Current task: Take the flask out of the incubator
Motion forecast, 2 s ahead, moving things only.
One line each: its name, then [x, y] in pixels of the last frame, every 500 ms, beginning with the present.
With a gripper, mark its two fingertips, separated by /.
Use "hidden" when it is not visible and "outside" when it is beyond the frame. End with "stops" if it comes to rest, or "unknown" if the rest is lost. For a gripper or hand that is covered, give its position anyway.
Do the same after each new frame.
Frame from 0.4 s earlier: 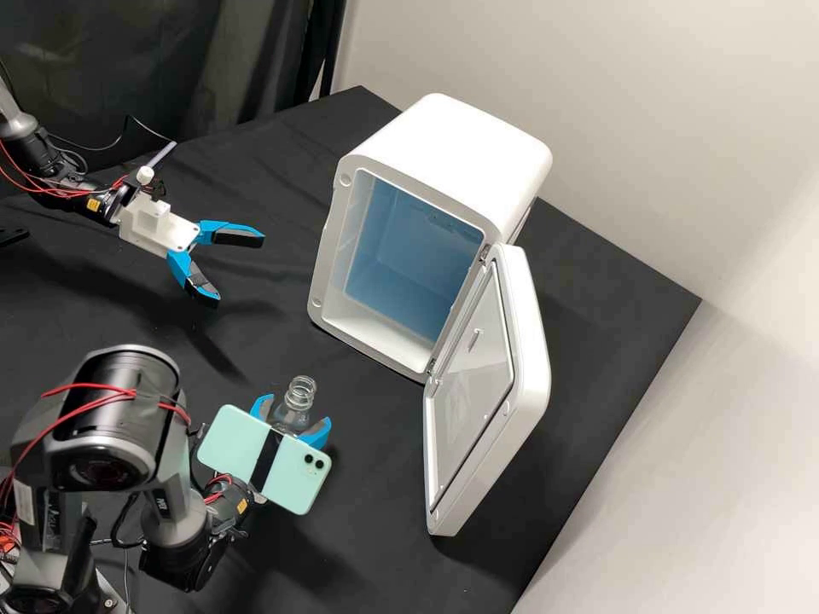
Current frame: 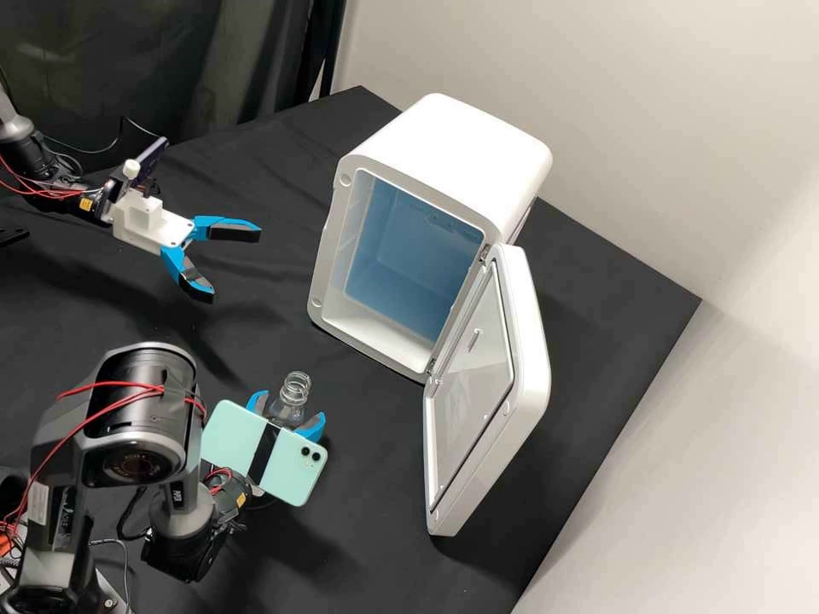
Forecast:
clear glass flask: [287, 411] [282, 397] [282, 399] [279, 398] [275, 398]
robot's left gripper: [203, 287]/[248, 230] [197, 284]/[244, 228] [185, 291]/[235, 235] [181, 292]/[234, 237] [175, 293]/[232, 239]
robot's right gripper: [298, 439] [298, 426] [291, 426] [294, 424] [312, 425]

